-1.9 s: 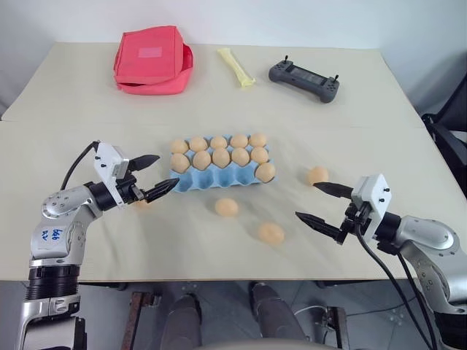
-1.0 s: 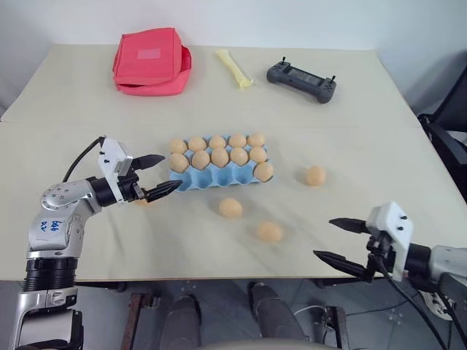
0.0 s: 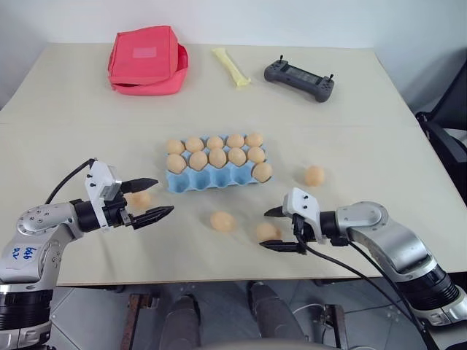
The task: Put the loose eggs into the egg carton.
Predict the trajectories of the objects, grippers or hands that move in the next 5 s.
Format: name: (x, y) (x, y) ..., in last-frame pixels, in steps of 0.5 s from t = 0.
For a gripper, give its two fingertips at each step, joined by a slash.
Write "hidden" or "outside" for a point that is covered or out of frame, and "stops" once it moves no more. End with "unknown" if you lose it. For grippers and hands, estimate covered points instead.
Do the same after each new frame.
brown egg: (268, 233) (269, 187) (242, 160) (240, 167) (239, 173) (239, 173) (239, 173) (238, 173) (236, 173) hidden (236, 174)
brown egg: (314, 176) hidden hidden hidden hidden (312, 175) (313, 174) (304, 157) (248, 156) (213, 169) (215, 178)
brown egg: (223, 222) (223, 216) (224, 210) (223, 213) stops
brown egg: (139, 200) (137, 200) (137, 200) (137, 200) (137, 200) (140, 200) (138, 199) (135, 200) (132, 201) stops
left gripper: (158, 182)/(174, 207) (161, 179)/(177, 204) (161, 176)/(180, 201) (161, 173)/(179, 198) (162, 171)/(180, 195) (163, 166)/(181, 192) (158, 166)/(177, 191) (154, 165)/(174, 189) (149, 165)/(170, 189) (142, 166)/(166, 190) (138, 164)/(163, 188)
right gripper: (263, 214)/(259, 244) (269, 179)/(257, 197) (244, 152)/(232, 168) (258, 148)/(244, 171) (290, 150)/(273, 178) (352, 174)/(328, 195) (322, 160)/(300, 175) (309, 145)/(287, 160) (249, 146)/(232, 164) (208, 151)/(195, 175) (230, 148)/(219, 180)

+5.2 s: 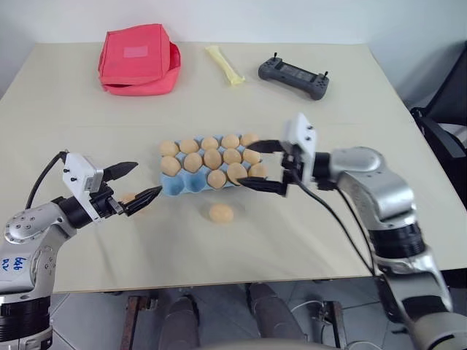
brown egg: (221, 213) (218, 213) (219, 214) (211, 201) (196, 179) (184, 166) (186, 184) (188, 184) (190, 182) stops
brown egg: (132, 202) (130, 203) (131, 203) (130, 204) (127, 206) (124, 207) (124, 207) (127, 207) (129, 204) (128, 204) (134, 196)
left gripper: (138, 163)/(162, 187) (130, 173)/(153, 196) (116, 186)/(140, 208) (111, 188)/(138, 210) (110, 187)/(138, 209) (110, 185)/(139, 207) (105, 183)/(136, 203) (86, 186)/(122, 199) (93, 200)/(130, 211) (111, 194)/(141, 202) (124, 190)/(146, 196)
right gripper: (246, 147)/(236, 180) (257, 177)/(253, 210) (227, 196)/(227, 229) (209, 187)/(207, 216) (197, 168)/(191, 191) (187, 152)/(177, 173) (195, 153)/(188, 184) (254, 167)/(254, 200) (271, 172)/(272, 205) (271, 170)/(269, 203) (271, 169)/(268, 202)

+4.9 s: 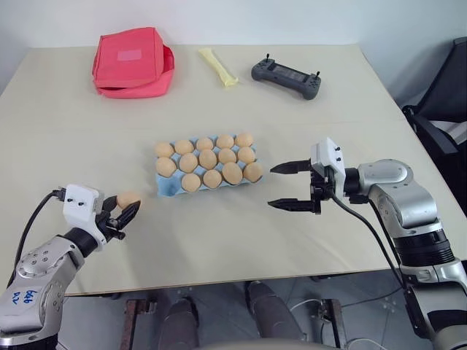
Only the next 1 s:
brown egg: (128, 201) (157, 174) (170, 181)
left gripper: (118, 196)/(140, 201) (149, 168)/(169, 177) (163, 159)/(185, 176)
right gripper: (270, 170)/(267, 203) (274, 166)/(269, 198) (279, 167)/(271, 199)

